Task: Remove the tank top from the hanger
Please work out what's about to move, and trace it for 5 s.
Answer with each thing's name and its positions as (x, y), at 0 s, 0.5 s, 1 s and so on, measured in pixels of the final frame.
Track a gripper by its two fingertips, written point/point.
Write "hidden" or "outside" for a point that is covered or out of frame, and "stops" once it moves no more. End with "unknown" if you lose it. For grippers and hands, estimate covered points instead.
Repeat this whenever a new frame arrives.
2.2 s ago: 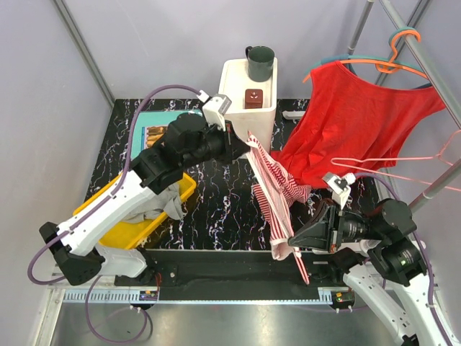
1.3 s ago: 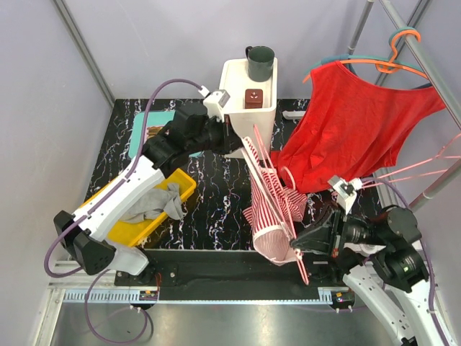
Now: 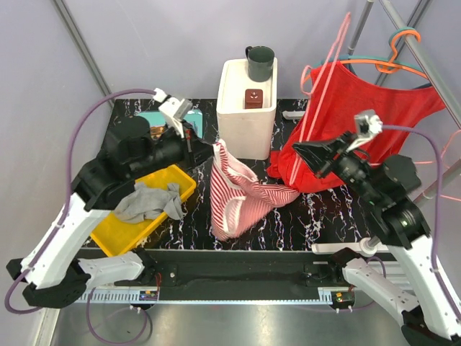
red and white striped tank top: (241, 195) (234, 196) (235, 203) (235, 197) (230, 194) (211, 184) (151, 164) (121, 189) (115, 180) (97, 167) (134, 189)
pink wire hanger: (318, 99) (340, 114) (342, 124) (335, 135) (335, 141) (335, 143) (333, 144) (333, 146) (326, 149) (315, 153) (313, 157)
robot's left gripper: (219, 149)/(219, 150) (250, 167)/(250, 167) (250, 195)/(264, 204) (244, 197)/(264, 212) (252, 204)/(254, 205) (218, 164)/(220, 164) (143, 147)/(145, 146) (106, 181)/(107, 179) (106, 165)/(108, 164) (102, 160)/(104, 160) (144, 184)/(146, 184)
robot's right gripper: (296, 143)/(296, 143) (312, 162)/(312, 162) (314, 173)/(314, 173) (313, 182)/(313, 182) (313, 186)/(313, 186) (313, 188)/(313, 188) (312, 189)/(312, 189) (312, 189)/(312, 189) (308, 192)/(308, 192) (301, 196)/(301, 196) (300, 200)/(300, 200)

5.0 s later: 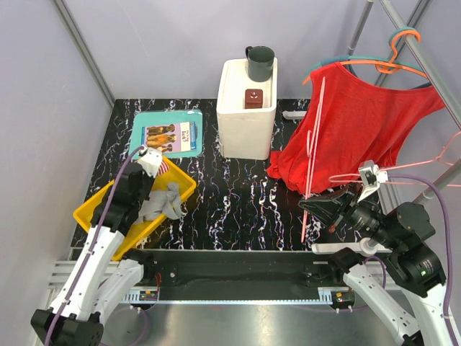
red and white striped tank top: (133, 189) (145, 195) (148, 197) (147, 193) (149, 191) (147, 193) (140, 194) stops
pink wire hanger: (313, 157) (313, 157) (313, 157) (314, 158) (316, 159) (320, 157) (331, 150) (358, 149) (372, 117) (386, 110) (398, 115)
robot's left gripper: (140, 180)/(142, 181) (142, 186)/(167, 196) (148, 178)/(174, 177) (165, 197)/(169, 194) (159, 202)/(159, 202) (144, 187)/(160, 173) (213, 166)/(227, 179) (256, 177)/(275, 202) (231, 169)/(252, 193) (232, 171)/(254, 195) (234, 176)/(255, 197)
robot's right gripper: (301, 199)/(301, 199) (300, 199)/(300, 199) (301, 200)/(301, 200) (301, 201)/(301, 201) (302, 201)/(302, 201) (303, 198)/(303, 198) (311, 183)/(311, 183) (335, 169)/(335, 169) (341, 132)/(341, 132) (350, 106)/(350, 106) (373, 101)/(373, 101)

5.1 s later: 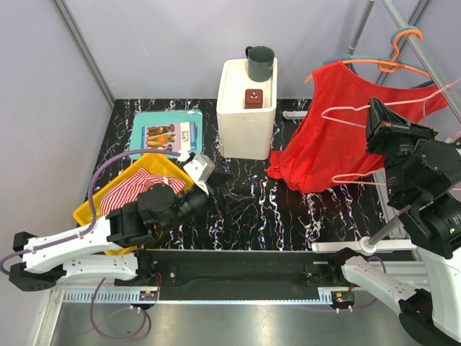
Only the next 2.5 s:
pink wire hanger: (400, 115) (398, 135) (398, 145) (406, 140) stops
robot's left gripper: (234, 176)/(255, 197) (228, 176)/(249, 195) (231, 178)/(252, 197) (235, 181)/(257, 199) (237, 182)/(259, 200) (223, 189)/(245, 204)
robot's right gripper: (373, 101)/(373, 101) (375, 120)/(374, 121) (373, 137)/(366, 148) (367, 162)/(366, 179) (347, 189)/(369, 184) (302, 182)/(315, 166)

